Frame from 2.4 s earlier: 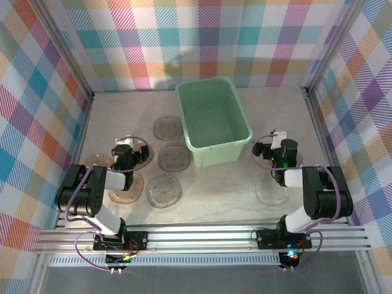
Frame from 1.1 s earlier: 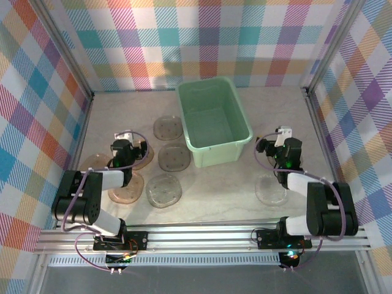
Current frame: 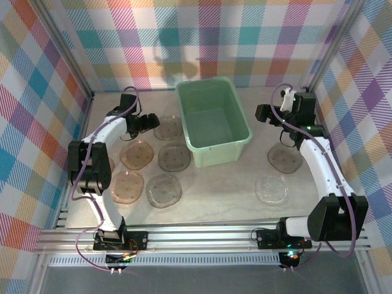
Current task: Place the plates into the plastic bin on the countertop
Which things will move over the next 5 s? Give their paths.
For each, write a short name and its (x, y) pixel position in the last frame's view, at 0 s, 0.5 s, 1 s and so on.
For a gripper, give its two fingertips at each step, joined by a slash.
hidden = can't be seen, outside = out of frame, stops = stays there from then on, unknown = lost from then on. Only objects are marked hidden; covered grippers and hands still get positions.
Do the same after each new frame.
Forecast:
smoky gray transparent plate: (168, 127) (168, 127) (168, 127) (168, 127) (168, 127) (168, 127) (168, 127) (162, 119) (149, 98) (165, 91) (186, 93)
robot's left gripper: (142, 131)/(157, 124) (149, 131)/(161, 125) (152, 133)/(163, 128) (155, 131)/(165, 127) (154, 131)/(162, 129) (155, 131)/(158, 130) (157, 130)/(158, 130) (150, 128)/(150, 127) (133, 103)/(133, 103) (151, 91)/(151, 91) (168, 91)/(168, 91)
robot's right gripper: (259, 110)/(278, 113) (253, 109)/(272, 111) (251, 107)/(269, 109) (249, 106)/(267, 108) (248, 107)/(266, 109) (249, 107)/(266, 108) (249, 106)/(267, 108) (249, 107)/(268, 108) (242, 110)/(257, 109) (218, 100)/(228, 99) (206, 96)/(214, 96)

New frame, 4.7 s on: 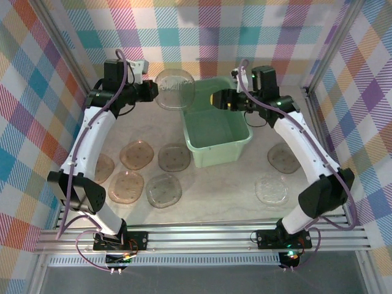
smoky gray transparent plate: (175, 89) (194, 95) (196, 92) (198, 90) (200, 89) (201, 89) (201, 90) (203, 94) (207, 109) (205, 112) (203, 114)
robot's left gripper: (158, 89)/(158, 89) (178, 91)/(178, 91) (180, 90)/(181, 90) (183, 86)/(184, 86) (184, 86)/(184, 86) (184, 85)/(186, 85) (175, 80)/(190, 83) (162, 82)/(181, 83) (148, 97)/(167, 94) (139, 104)/(157, 100) (135, 109)/(153, 105)
robot's right gripper: (211, 100)/(221, 100) (206, 91)/(213, 91) (213, 91)/(222, 91) (217, 92)/(222, 92) (218, 93)/(219, 93) (218, 93)/(218, 93) (219, 95)/(219, 95) (219, 101)/(219, 101) (219, 118)/(219, 118) (214, 118)/(214, 118) (210, 119)/(210, 119)

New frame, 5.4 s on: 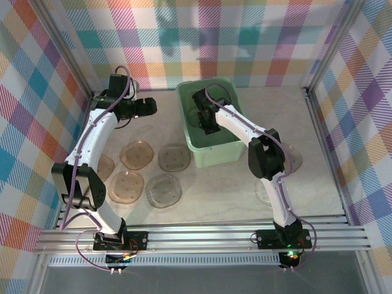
robot's left gripper: (134, 112)/(152, 108) (133, 114)/(152, 110) (134, 114)/(152, 109) (134, 113)/(152, 107) (139, 116)/(155, 109) (133, 133)/(149, 125) (118, 155)/(134, 146) (117, 162)/(131, 154) (120, 165)/(133, 158) (123, 165)/(132, 160) (125, 163)/(129, 161)
robot's right gripper: (208, 126)/(208, 126) (207, 130)/(207, 130) (205, 120)/(211, 135) (209, 113)/(221, 130) (204, 99)/(226, 105) (205, 101)/(224, 97) (201, 105)/(217, 102) (197, 100)/(210, 97) (196, 102)/(208, 100) stops

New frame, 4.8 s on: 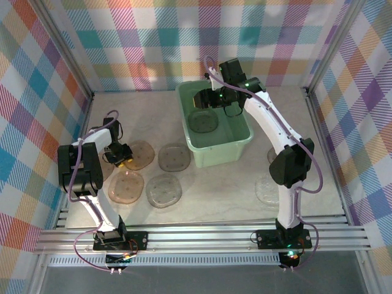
amber transparent plate: (138, 155) (141, 154) (141, 150) (138, 117) (159, 101) (174, 95) (178, 97) (180, 97) (187, 87) (199, 86) (207, 88)
robot's left gripper: (124, 164)/(129, 161) (127, 161)/(129, 160) (128, 154)/(128, 154) (122, 124)/(123, 124) (141, 100)/(141, 100) (158, 99)/(159, 99) (162, 97)/(162, 97) (163, 97)/(163, 97) (150, 92)/(167, 90) (140, 87)/(158, 83) (133, 90)/(148, 85)
robot's right gripper: (196, 103)/(207, 102) (195, 104)/(206, 103) (194, 104)/(206, 103) (192, 100)/(206, 100) (189, 99)/(200, 97) (191, 97)/(197, 96) (194, 95)/(197, 95) (197, 95)/(197, 95) (203, 91)/(203, 91) (218, 84)/(218, 84) (216, 102)/(216, 102)

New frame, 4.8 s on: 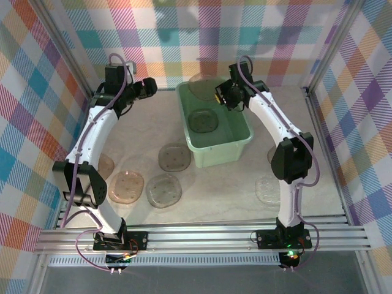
amber transparent plate: (206, 86) (207, 92) (202, 102) (202, 107) (202, 113) (202, 117) stops
robot's left gripper: (136, 89)/(152, 85) (135, 92)/(150, 87) (131, 93)/(145, 87) (130, 99)/(145, 93) (126, 101)/(141, 95) (124, 104)/(140, 99) (124, 105)/(140, 100) (126, 112)/(142, 106) (136, 137)/(150, 132) (152, 146)/(165, 143) (158, 155)/(170, 153)
robot's right gripper: (217, 97)/(217, 97) (217, 103)/(217, 103) (211, 113)/(211, 113) (209, 118)/(209, 118) (208, 121)/(208, 121) (206, 125)/(206, 126) (204, 119)/(207, 130) (204, 111)/(210, 129) (206, 104)/(217, 121) (210, 98)/(221, 108) (215, 100)/(224, 107)

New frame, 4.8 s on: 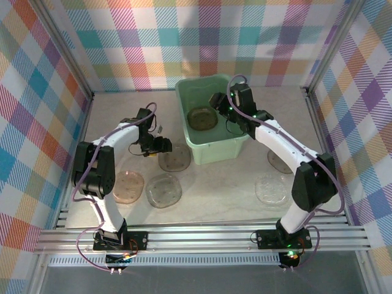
smoky gray transparent plate: (174, 157) (174, 157) (175, 157) (170, 151) (165, 144) (162, 136) (171, 120) (179, 104) (187, 92) (189, 92) (191, 93)
robot's left gripper: (157, 154)/(170, 152) (159, 158)/(170, 156) (161, 159)/(168, 158) (163, 159)/(164, 159) (160, 155)/(160, 155) (143, 131)/(143, 131) (140, 104)/(140, 104) (159, 93)/(160, 93) (171, 91)/(171, 91) (172, 90)/(172, 90) (174, 91)/(174, 91)
robot's right gripper: (214, 100)/(223, 107) (215, 104)/(224, 110) (215, 105)/(223, 110) (215, 105)/(223, 111) (213, 106)/(223, 113) (209, 94)/(222, 100) (206, 85)/(216, 87) (204, 88)/(210, 87) (201, 94)/(205, 93) (204, 93)/(207, 93) (206, 94)/(207, 94)

